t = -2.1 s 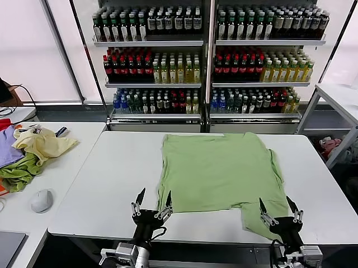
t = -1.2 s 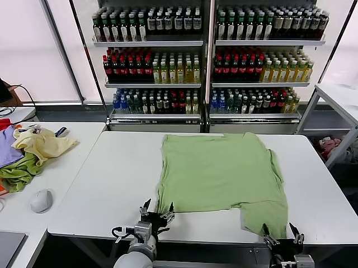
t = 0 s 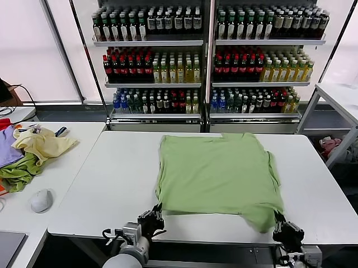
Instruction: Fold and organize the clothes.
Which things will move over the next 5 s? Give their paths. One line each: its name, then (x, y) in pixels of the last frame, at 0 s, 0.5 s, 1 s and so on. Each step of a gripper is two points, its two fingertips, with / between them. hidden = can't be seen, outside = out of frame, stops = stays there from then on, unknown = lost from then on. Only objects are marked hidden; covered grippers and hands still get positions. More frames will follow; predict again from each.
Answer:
light green polo shirt: (219, 176) (217, 167) (216, 163) (215, 162) (216, 162) (216, 162) (216, 162) (216, 162) (216, 164) (214, 171) (211, 183)
robot's left gripper: (159, 201)/(160, 201) (161, 187)/(163, 187) (164, 175)/(165, 175) (162, 172)/(165, 173) (149, 174)/(164, 178) (146, 183)/(167, 187) (151, 182)/(165, 184) (158, 182)/(161, 182) (158, 182)/(160, 183) (154, 193)/(155, 193) (144, 208)/(146, 208)
robot's right gripper: (279, 200)/(277, 200) (279, 174)/(277, 174) (274, 163)/(272, 163) (266, 165)/(263, 165) (277, 167)/(261, 168) (289, 177)/(266, 177) (280, 185)/(264, 185) (272, 187)/(268, 187) (271, 189)/(269, 189) (268, 201)/(266, 202) (267, 216)/(265, 216)

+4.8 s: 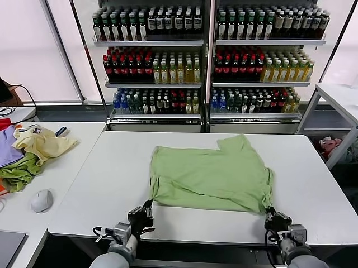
light green polo shirt: (213, 179) (208, 189) (208, 189) (207, 189) (207, 189) (207, 189) (205, 189) (204, 189) (204, 189) (204, 190) (203, 197)
robot's left gripper: (149, 202)/(150, 202) (141, 214)/(143, 215) (128, 203)/(143, 207) (128, 179)/(150, 182) (136, 157)/(155, 159) (142, 156)/(160, 157) (145, 160)/(158, 161) (152, 162)/(154, 162) (149, 157)/(150, 157) (148, 165)/(149, 165) (150, 181)/(151, 182)
robot's right gripper: (268, 211)/(266, 211) (269, 213)/(260, 214) (282, 188)/(259, 191) (274, 162)/(252, 163) (257, 146)/(238, 147) (250, 145)/(232, 146) (240, 151)/(229, 151) (235, 153)/(233, 153) (240, 147)/(238, 147) (249, 154)/(247, 154) (256, 175)/(254, 175)

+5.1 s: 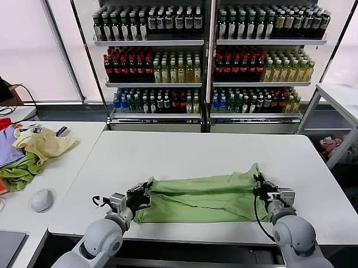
light green polo shirt: (202, 199) (203, 199) (203, 199) (188, 197) (156, 191) (152, 188) (165, 188) (169, 189) (173, 191) stops
robot's left gripper: (148, 182)/(152, 183) (140, 186)/(156, 189) (137, 195)/(157, 197) (134, 195)/(141, 195) (94, 174)/(97, 174) (115, 162)/(117, 162) (159, 164)/(161, 164) (180, 167)/(186, 165) (170, 171)/(186, 169) (138, 177)/(157, 176) (141, 184)/(154, 184)
robot's right gripper: (259, 177)/(253, 177) (268, 182)/(249, 182) (270, 182)/(247, 183) (269, 181)/(246, 182) (267, 180)/(245, 181) (266, 182)/(244, 182) (264, 183)/(242, 183) stops

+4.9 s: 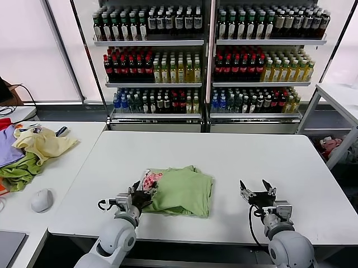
light green polo shirt: (176, 192) (174, 191) (159, 188) (119, 177) (120, 179) (143, 181) (152, 184) (152, 184) (152, 184) (173, 177) (194, 169)
robot's left gripper: (139, 183)/(155, 183) (145, 184)/(149, 184) (137, 178)/(138, 177) (91, 145)/(92, 145) (125, 156)/(126, 156) (168, 169)/(171, 169) (169, 163)/(184, 165) (120, 165)/(142, 165) (101, 172)/(124, 171) (98, 175)/(122, 174) (99, 177)/(123, 175)
robot's right gripper: (262, 181)/(240, 182) (263, 180)/(241, 181) (265, 179)/(242, 179) (263, 175)/(241, 175) (263, 173)/(241, 173) (264, 171)/(241, 171) (252, 169)/(230, 169) (208, 172)/(187, 173) (184, 177)/(170, 177) (184, 173)/(180, 173) (216, 157)/(215, 157)

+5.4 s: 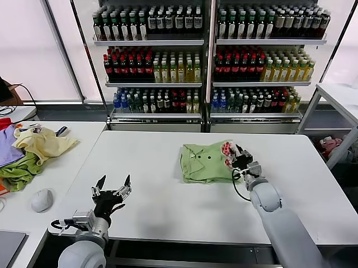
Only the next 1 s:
robot's left gripper: (104, 178)/(128, 177) (112, 179)/(136, 179) (120, 178)/(145, 180)
robot's right gripper: (236, 147)/(229, 149) (262, 153)/(241, 156) (271, 172)/(247, 175)

